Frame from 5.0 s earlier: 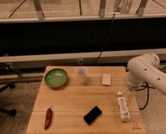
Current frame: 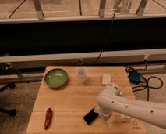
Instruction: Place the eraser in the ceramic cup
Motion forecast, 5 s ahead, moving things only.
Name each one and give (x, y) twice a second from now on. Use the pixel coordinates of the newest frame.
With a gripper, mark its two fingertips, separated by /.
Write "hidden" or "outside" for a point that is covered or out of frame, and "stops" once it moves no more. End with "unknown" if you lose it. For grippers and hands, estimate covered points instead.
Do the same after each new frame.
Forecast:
robot's right gripper: (108, 126)/(93, 109) (107, 127)/(92, 111) (107, 128)/(92, 113) (104, 128)/(92, 115) (101, 127)/(94, 119) (96, 124)/(95, 123) (95, 125)/(93, 123) (93, 126)/(92, 124) (94, 128)/(89, 122) (97, 126)/(84, 112) (97, 122)/(84, 108)

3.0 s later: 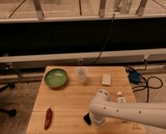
black eraser: (93, 115) (93, 115) (93, 115) (93, 115) (93, 115) (93, 114) (93, 113) (93, 112) (94, 111) (94, 111) (94, 110)
robot's right gripper: (95, 125)/(93, 123) (93, 126)/(92, 124) (94, 128)/(89, 122) (97, 126)/(84, 112) (97, 122)/(84, 108) (99, 121)/(85, 107) (98, 120)/(88, 109) (94, 116)/(92, 114) (94, 117)/(93, 116) stops

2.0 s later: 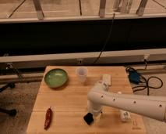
black eraser: (93, 115) (93, 114) (93, 113) (93, 112) (94, 111) (94, 111) (94, 110) (94, 109) (95, 108) (95, 107) (95, 106)
robot's right gripper: (97, 122)/(84, 108) (99, 121)/(85, 107) (98, 120)/(88, 109) (94, 116)/(92, 114) (94, 117)/(93, 116) (94, 117)/(93, 116) (94, 116)/(93, 115) (94, 115)/(93, 114) (94, 112)/(93, 111) (95, 109)/(94, 108) (96, 105)/(95, 105)

